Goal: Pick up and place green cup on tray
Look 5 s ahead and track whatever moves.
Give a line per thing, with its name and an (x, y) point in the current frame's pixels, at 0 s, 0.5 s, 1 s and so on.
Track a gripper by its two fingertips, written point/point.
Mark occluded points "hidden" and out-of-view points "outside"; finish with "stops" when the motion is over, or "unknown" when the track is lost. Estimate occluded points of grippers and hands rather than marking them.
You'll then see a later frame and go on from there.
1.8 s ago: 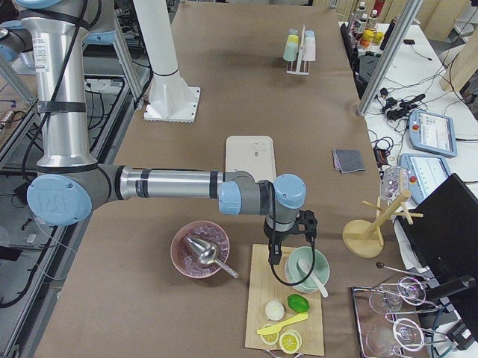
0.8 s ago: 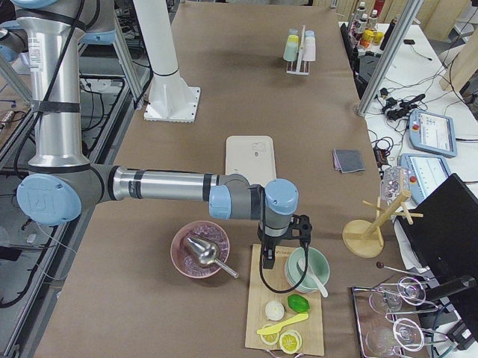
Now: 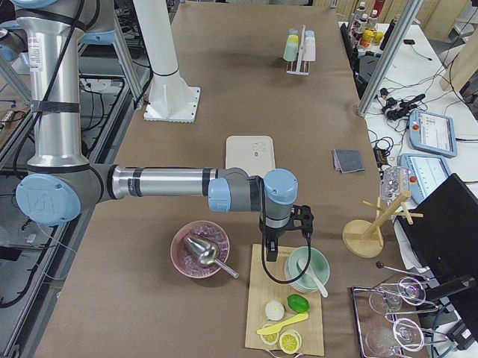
robot's left gripper: outside outside outside outside outside outside (273, 1)/(278, 8) (273, 22)/(277, 30) (274, 34)/(268, 44) (276, 45)/(263, 55) (287, 42)/(275, 44)
robot's right gripper: (269, 231)/(270, 257) (268, 232)/(269, 258) (268, 232)/(269, 258) (269, 232)/(271, 258) (271, 228)/(274, 254) (272, 222)/(275, 248) (276, 203)/(278, 227) (274, 175)/(275, 196) (268, 178)/(268, 197) (264, 178)/(264, 195) (260, 178)/(260, 194)

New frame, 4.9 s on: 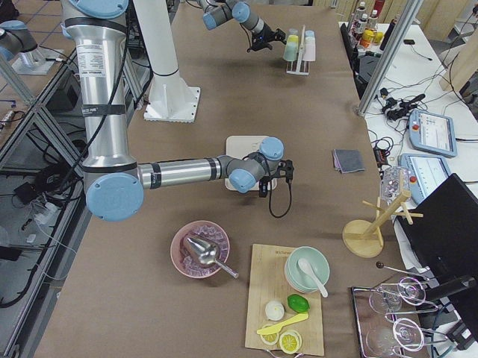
cream rectangular tray: (250, 162) (250, 162) (250, 162) (250, 162) (250, 162) (250, 162) (250, 161) (250, 158) (254, 150) (258, 142) (261, 133)
robot's left gripper: (284, 44)/(271, 49) (288, 40)/(279, 37) (284, 47)/(276, 42) (283, 50)/(276, 44) (283, 55)/(277, 47) (285, 57)/(279, 49) (288, 56)/(282, 47) (290, 55)/(283, 46) (293, 54)/(286, 45) stops
robot's right gripper: (262, 178)/(262, 194) (258, 180)/(258, 195) (255, 184)/(255, 198) (255, 185)/(255, 196) (254, 184)/(255, 195) (254, 184)/(255, 193) (255, 185)/(255, 191) (255, 186)/(255, 187) (256, 184)/(256, 184) (262, 172)/(262, 173) (265, 155)/(265, 156)

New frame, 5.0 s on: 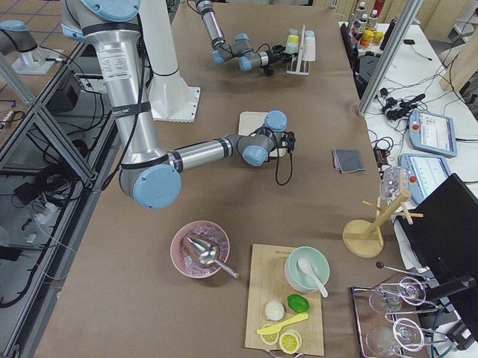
cream rectangular tray: (261, 133) (265, 119) (264, 111) (262, 106) stops
pale green cup: (291, 50) (293, 45) (294, 40) (295, 36) (295, 32) (293, 39) (289, 49) (281, 61) (272, 73) (265, 83) (263, 89)
robot's left gripper: (295, 54)/(288, 47) (298, 50)/(292, 44) (299, 46)/(294, 40) (299, 41)/(293, 36) (299, 35)/(294, 31) (299, 35)/(295, 34) (295, 47)/(290, 53) (289, 64)/(280, 72) (281, 78)/(270, 85) (270, 89)/(259, 93) (265, 95)/(254, 97)
robot's right gripper: (264, 156)/(264, 156) (268, 137)/(268, 137) (262, 123)/(262, 124) (260, 114)/(260, 114) (260, 118)/(260, 119) (261, 121)/(261, 122) (261, 122)/(261, 123) (265, 119)/(265, 131) (273, 132)/(273, 148) (281, 147)/(284, 163) (279, 177)/(284, 195)

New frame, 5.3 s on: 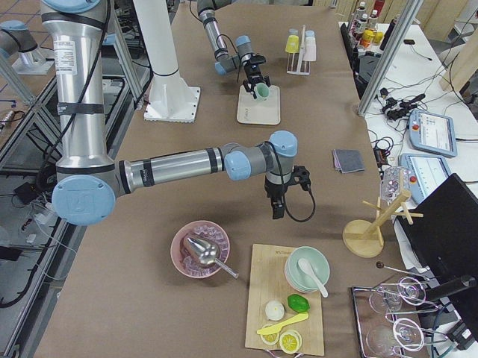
robot's left gripper: (266, 97)/(255, 99) (266, 99)/(255, 101) (266, 99)/(255, 101) (267, 98)/(254, 101) (269, 95)/(255, 99) (276, 87)/(262, 91) (300, 67)/(289, 76) (319, 28)/(313, 36) (315, 5)/(312, 13) outside/(277, 3) outside/(264, 1)
robot's right gripper: (271, 196)/(276, 216) (260, 218)/(264, 242) (252, 229)/(256, 255) (251, 230)/(255, 255) (252, 230)/(255, 256) (252, 230)/(256, 255) (253, 229)/(256, 254) stops

